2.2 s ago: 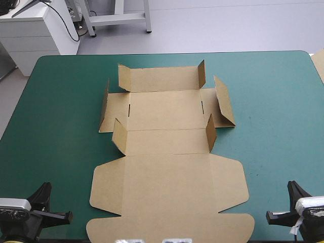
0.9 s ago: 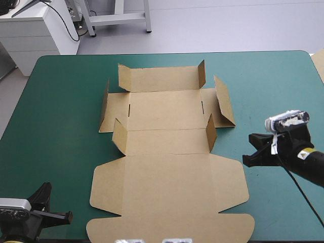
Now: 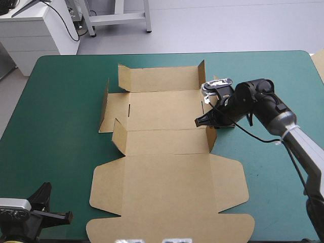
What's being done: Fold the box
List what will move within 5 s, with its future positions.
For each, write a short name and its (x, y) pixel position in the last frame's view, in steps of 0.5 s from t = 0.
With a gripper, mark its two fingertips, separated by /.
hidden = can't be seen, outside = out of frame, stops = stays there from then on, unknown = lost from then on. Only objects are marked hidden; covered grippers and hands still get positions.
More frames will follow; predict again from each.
brown cardboard box: (170, 158) (170, 158) (170, 158) (175, 155) (180, 153) (183, 156) (180, 157) stops
left gripper: (46, 183)/(50, 183) (46, 183)/(50, 183) (46, 183)/(50, 183) (46, 183)/(50, 183) (46, 183)/(50, 183) (46, 183)/(50, 183) (46, 183)/(50, 183) (46, 183)/(50, 183) (46, 183)/(50, 183) (43, 171)/(47, 172) (46, 140)/(49, 142)
right gripper: (211, 126)/(219, 125) (200, 130)/(225, 125) (200, 135)/(222, 130) (204, 124)/(215, 121) (206, 114)/(208, 112) (197, 108)/(198, 105) (181, 110)/(181, 106) (180, 111)/(181, 104) (185, 101)/(197, 96) (224, 120)/(237, 116) (267, 158)/(275, 154)

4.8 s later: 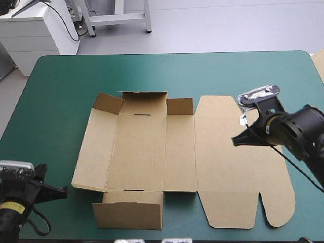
brown cardboard box: (181, 159) (181, 159) (181, 159) (181, 159) (182, 159) (183, 159) (183, 156) (178, 146) (186, 159) stops
left gripper: (42, 164)/(46, 165) (53, 141)/(55, 143) (68, 155)/(68, 159) (85, 154)/(73, 161) (103, 158)/(91, 162) (106, 160)/(101, 161) (105, 154)/(102, 155) (107, 117)/(104, 116) (128, 111)/(126, 110) (140, 104)/(138, 102) (148, 96)/(147, 93)
right gripper: (248, 133)/(260, 128) (274, 170)/(281, 167) (282, 185)/(287, 182) (284, 188)/(289, 186) (284, 188)/(289, 186) (284, 188)/(289, 186) (284, 189)/(288, 186) (280, 190)/(284, 188) (277, 191)/(282, 189) (278, 191)/(282, 189) (286, 186)/(290, 185)

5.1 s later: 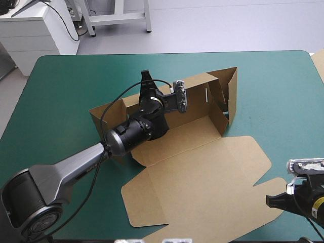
brown cardboard box: (186, 158) (188, 164) (186, 168) (185, 168) (184, 167) (183, 167) (183, 167) (182, 168) (179, 169) (173, 170) (167, 171)
left gripper: (148, 95)/(147, 92) (158, 98)/(158, 95) (159, 108)/(159, 104) (157, 107)/(157, 103) (155, 106)/(155, 102) (154, 105)/(154, 101) (153, 104)/(153, 100) (153, 104)/(153, 100) (153, 104)/(153, 100) stops
right gripper: (288, 186)/(291, 184) (289, 180)/(292, 178) (268, 136)/(270, 133) (254, 97)/(256, 94) (249, 88)/(250, 85) (245, 98)/(246, 94) (239, 108)/(239, 105) (229, 135)/(229, 125) (231, 146)/(223, 129) (219, 142)/(222, 131) (207, 138)/(221, 132)

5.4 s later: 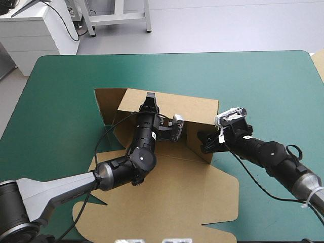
brown cardboard box: (163, 172) (171, 172) (178, 171) (180, 167) (182, 162) (184, 159) (183, 159) (178, 159) (187, 157) (190, 161) (193, 167)
left gripper: (150, 103)/(150, 99) (152, 104)/(152, 100) (150, 104)/(150, 100) (130, 97)/(131, 93) (110, 90)/(112, 87) (87, 88)/(89, 86) (60, 106)/(61, 103) (62, 113)/(62, 110) (62, 113)/(62, 110) (64, 111)/(64, 108) (66, 110)/(66, 107)
right gripper: (198, 135)/(220, 133) (205, 130)/(225, 127) (211, 124)/(228, 120) (210, 118)/(223, 114) (210, 111)/(218, 109) (210, 106)/(214, 104) (209, 105)/(213, 103) (206, 98)/(211, 97) (225, 92)/(230, 91) (229, 103)/(234, 103) (225, 112)/(231, 111)

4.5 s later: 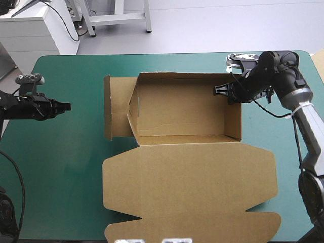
brown cardboard box: (190, 160) (193, 166) (195, 167) (195, 168) (193, 168) (193, 168) (195, 163) (196, 153) (194, 146) (191, 144) (196, 145)
left gripper: (64, 111)/(64, 108) (66, 110)/(66, 107) (67, 110)/(68, 107) (69, 110)/(69, 107) (70, 110)/(70, 107) (70, 110)/(70, 107) (70, 110)/(70, 107) (70, 111)/(70, 108) (67, 116)/(67, 113) (97, 116)/(97, 113) (116, 111)/(116, 108)
right gripper: (229, 103)/(234, 102) (225, 112)/(230, 111) (218, 109)/(234, 111) (214, 112)/(237, 113) (214, 120)/(239, 117) (219, 125)/(233, 122) (225, 117)/(229, 116) (231, 107)/(236, 105) (236, 102)/(241, 100) (233, 101)/(238, 99) (236, 100)/(241, 99)

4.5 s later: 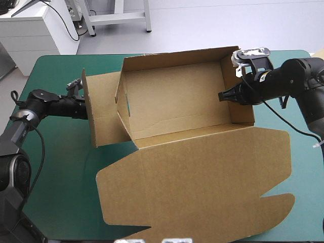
brown cardboard box: (190, 144) (196, 145) (203, 146) (206, 146) (206, 139) (208, 135) (205, 135) (192, 148) (183, 168) (186, 169) (186, 169)
left gripper: (100, 116)/(100, 113) (117, 111)/(117, 108) (134, 105)/(134, 103) (144, 96)/(139, 103) (152, 89)/(143, 99) (164, 87)/(149, 95) (158, 85)/(146, 93) (144, 99)/(138, 100) (139, 121)/(134, 121) (143, 121)/(134, 120) (144, 109)/(124, 107)
right gripper: (233, 101)/(237, 99) (237, 100)/(241, 99) (240, 100)/(245, 99) (243, 100)/(247, 99) (243, 94)/(247, 93) (236, 82)/(241, 80) (229, 81)/(234, 80) (224, 102)/(229, 101) (219, 127)/(225, 126) (217, 124)/(230, 122) (215, 109)/(239, 107)

